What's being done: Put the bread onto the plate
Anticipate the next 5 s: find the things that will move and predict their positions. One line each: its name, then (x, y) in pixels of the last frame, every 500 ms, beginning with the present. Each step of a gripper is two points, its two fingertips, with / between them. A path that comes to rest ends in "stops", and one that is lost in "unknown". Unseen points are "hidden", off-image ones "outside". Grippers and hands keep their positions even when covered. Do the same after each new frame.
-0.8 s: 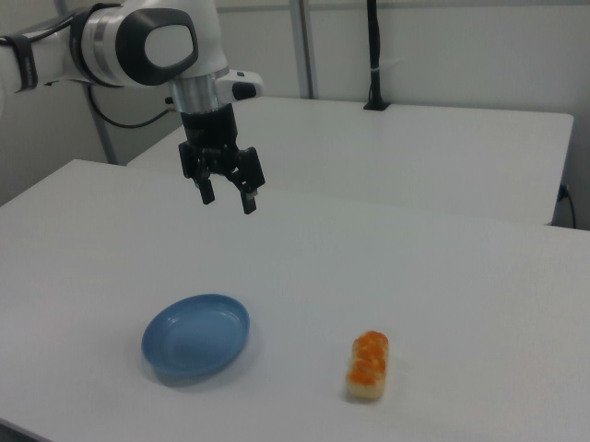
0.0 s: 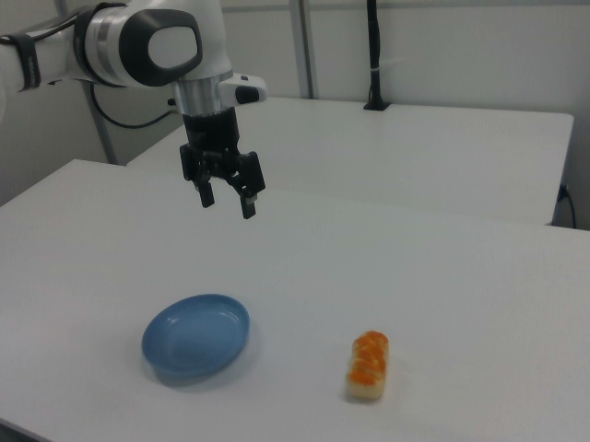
orange-topped bread roll: (368, 366) (368, 366) (368, 366) (368, 366) (368, 366) (368, 366) (364, 358) (339, 328) (231, 283) (212, 318) (212, 331)
gripper: (248, 216)/(211, 207) (245, 218)/(208, 207) (255, 219)/(213, 210) (311, 239)/(267, 230) (378, 312)/(331, 305) (407, 360)/(359, 354) (391, 375)/(369, 373) (357, 333)/(346, 332) (243, 288)/(229, 288) (211, 307)/(190, 309) (223, 272)/(182, 275)

